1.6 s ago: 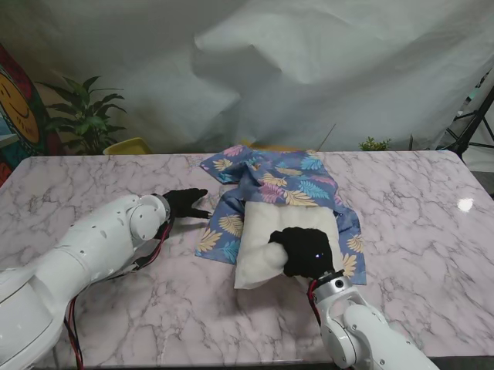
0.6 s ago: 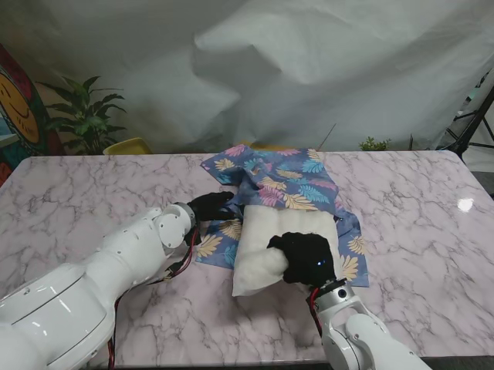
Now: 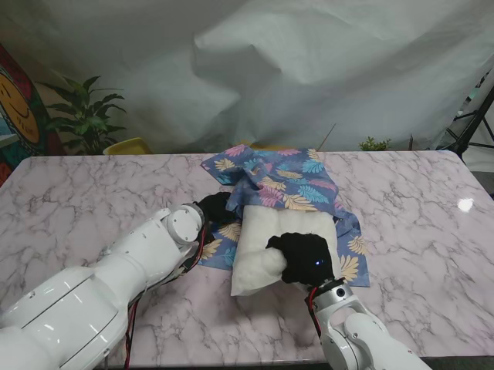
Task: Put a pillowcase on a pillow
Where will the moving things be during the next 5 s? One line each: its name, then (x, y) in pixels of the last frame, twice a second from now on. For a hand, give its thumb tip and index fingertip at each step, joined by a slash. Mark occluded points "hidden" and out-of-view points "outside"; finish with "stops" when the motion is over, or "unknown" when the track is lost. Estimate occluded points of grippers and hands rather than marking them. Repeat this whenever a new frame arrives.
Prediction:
white pillow: (286, 247) (286, 247) (286, 246) (286, 242) (286, 238) (285, 233) (284, 222) (294, 214) (306, 206) (305, 205) (315, 202)
blue leaf-print pillowcase: (283, 217) (283, 217) (283, 217) (283, 217) (283, 217) (283, 217) (284, 217) (292, 217) (299, 218) (299, 218) (308, 218)
left robot hand: (238, 217)/(238, 198) (237, 214)/(237, 199) (237, 212)/(236, 201) (237, 215)/(236, 204) (238, 218)/(236, 206) (237, 219)/(234, 207) (235, 216)/(231, 206) (244, 221)/(239, 209) (253, 223)/(246, 211) (254, 231)/(250, 219) (251, 243)/(248, 232)
right robot hand: (280, 276)/(267, 245) (280, 276)/(267, 245) (280, 274)/(267, 243) (280, 268)/(267, 237) (279, 262)/(267, 232) (278, 256)/(267, 225) (273, 246)/(264, 214) (281, 235)/(276, 202) (295, 225)/(293, 191) (296, 227)/(294, 197) (303, 218)/(304, 187)

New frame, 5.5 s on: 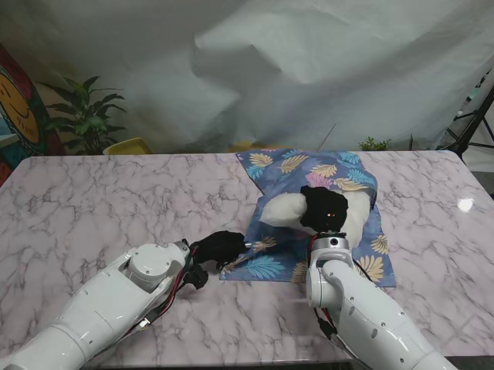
white pillow: (317, 201) (312, 202) (310, 201) (308, 199) (319, 198) (306, 203) (307, 210) (305, 214) (303, 216) (301, 213) (301, 209)
blue leaf-print pillowcase: (310, 218) (310, 219) (309, 219) (309, 220) (304, 224) (296, 227) (296, 227) (295, 228) (294, 230) (295, 229) (297, 225)
left robot hand: (251, 245)/(245, 237) (256, 234)/(252, 223) (263, 241)/(252, 226) (266, 243)/(252, 230) (262, 258)/(248, 244) (262, 257)/(247, 244) (261, 257)/(246, 244) (261, 263)/(246, 247) (261, 264)/(247, 249) (260, 264)/(247, 249) (253, 258)/(251, 249)
right robot hand: (300, 222)/(302, 190) (296, 224)/(296, 191) (293, 223)/(294, 190) (291, 222)/(291, 188) (310, 213)/(313, 180) (292, 227)/(291, 197) (287, 245)/(302, 212) (286, 239)/(306, 195) (280, 251)/(291, 212) (282, 253)/(280, 225) (286, 246)/(280, 220)

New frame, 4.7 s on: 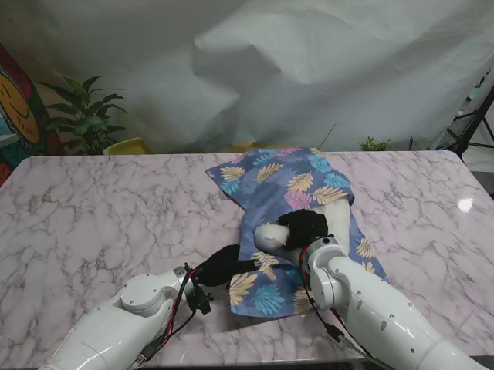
white pillow: (300, 210) (302, 209) (304, 207) (303, 209) (300, 212) (299, 218) (306, 219) (305, 220) (299, 219) (288, 218) (276, 219)
blue leaf-print pillowcase: (295, 227) (299, 224) (303, 220) (299, 234) (297, 237) (296, 240) (299, 239) (301, 238) (297, 235) (284, 233) (269, 233)
left robot hand: (259, 264)/(247, 249) (247, 253)/(255, 249) (236, 241)/(264, 249) (239, 208)/(259, 217) (271, 218)/(277, 188) (282, 210)/(291, 197) (300, 223)/(315, 210) (294, 252)/(316, 229) (285, 259)/(305, 234) (280, 262)/(300, 236) (275, 264)/(297, 236)
right robot hand: (284, 247)/(279, 220) (287, 246)/(281, 220) (290, 246)/(283, 220) (288, 254)/(280, 227) (293, 261)/(279, 233) (296, 271)/(291, 232) (314, 266)/(304, 237) (324, 262)/(313, 235) (324, 257)/(313, 227) (320, 249)/(309, 219) (313, 244)/(303, 214)

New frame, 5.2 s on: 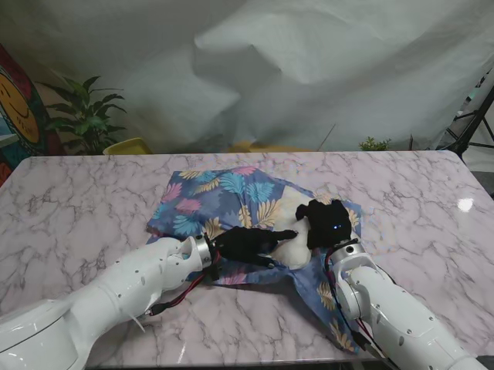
white pillow: (269, 223) (265, 224) (264, 224) (263, 222) (261, 220) (255, 219) (256, 221) (260, 221) (267, 220) (267, 222) (267, 224)
blue leaf-print pillowcase: (262, 235) (257, 236) (254, 236) (251, 235) (248, 234) (244, 234) (243, 234) (246, 234) (250, 234) (253, 235) (256, 237)
left robot hand: (273, 265)/(297, 234) (273, 269)/(298, 247) (272, 269)/(292, 253) (271, 266)/(284, 252) (269, 263)/(278, 247) (266, 258)/(273, 243) (267, 256)/(273, 242) (269, 257)/(275, 243) (272, 259)/(277, 244) (273, 261)/(279, 248) (273, 264)/(279, 252)
right robot hand: (308, 244)/(297, 214) (300, 244)/(291, 215) (293, 243)/(287, 219) (290, 244)/(289, 228) (290, 248)/(294, 241) (285, 247)/(289, 241) (285, 241)/(290, 243) (286, 244)/(298, 245) (289, 255)/(310, 246) (286, 242)/(306, 232) (281, 225)/(298, 217)

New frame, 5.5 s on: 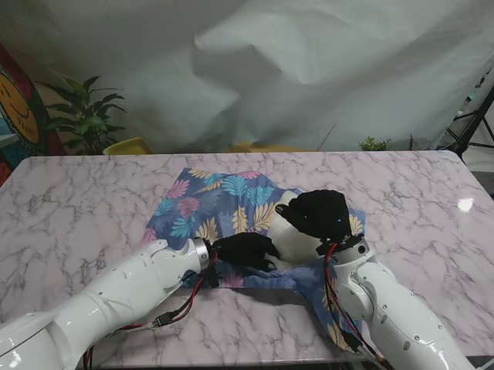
white pillow: (266, 227) (270, 230) (272, 231) (276, 233) (279, 231) (279, 226) (279, 208) (282, 212) (280, 218) (277, 223) (273, 228)
blue leaf-print pillowcase: (258, 239) (258, 240) (259, 240) (263, 240) (267, 240) (266, 238) (261, 223) (263, 224) (263, 227) (264, 229) (264, 234)
left robot hand: (273, 267)/(279, 257) (275, 266)/(281, 257) (276, 267)/(279, 257) (279, 269)/(283, 260) (281, 268)/(285, 260) (282, 264)/(286, 256) (268, 237)/(280, 224) (269, 204)/(278, 192) (283, 198)/(306, 190) (280, 224)/(320, 212) (281, 238)/(319, 228)
right robot hand: (277, 208)/(290, 203) (286, 234)/(290, 245) (282, 253)/(284, 265) (287, 270)/(307, 270) (292, 259)/(313, 254) (287, 240)/(304, 235) (287, 233)/(303, 227) (283, 240)/(299, 233) (276, 249)/(291, 241) (276, 250)/(291, 243) (280, 248)/(294, 241)

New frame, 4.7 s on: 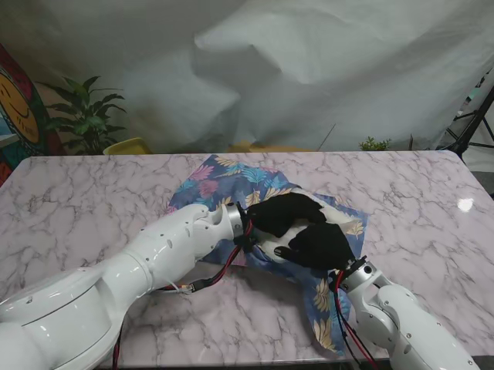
white pillow: (276, 225) (272, 231) (267, 239) (267, 243) (268, 246) (266, 247) (262, 246) (262, 246) (262, 246) (260, 248) (259, 251)
blue leaf-print pillowcase: (264, 230) (264, 238) (263, 249) (262, 253) (262, 257) (262, 257) (258, 257) (258, 256) (258, 256) (256, 257) (254, 261)
left robot hand: (279, 234)/(325, 220) (284, 240)/(316, 233) (293, 245)/(309, 247) (299, 251)/(315, 256) (299, 268)/(318, 269) (299, 269)/(315, 267) (289, 237)/(309, 247) (290, 231)/(307, 231) (277, 235)/(296, 225) (262, 239)/(282, 226) (268, 231)/(278, 225)
right robot hand: (276, 251)/(291, 244) (285, 248)/(298, 241) (296, 246)/(306, 239) (307, 251)/(319, 244) (320, 260)/(340, 251) (310, 230)/(330, 231) (293, 241)/(303, 234) (282, 239)/(298, 233) (275, 236)/(294, 232) (270, 234)/(289, 231) (267, 235)/(286, 232)

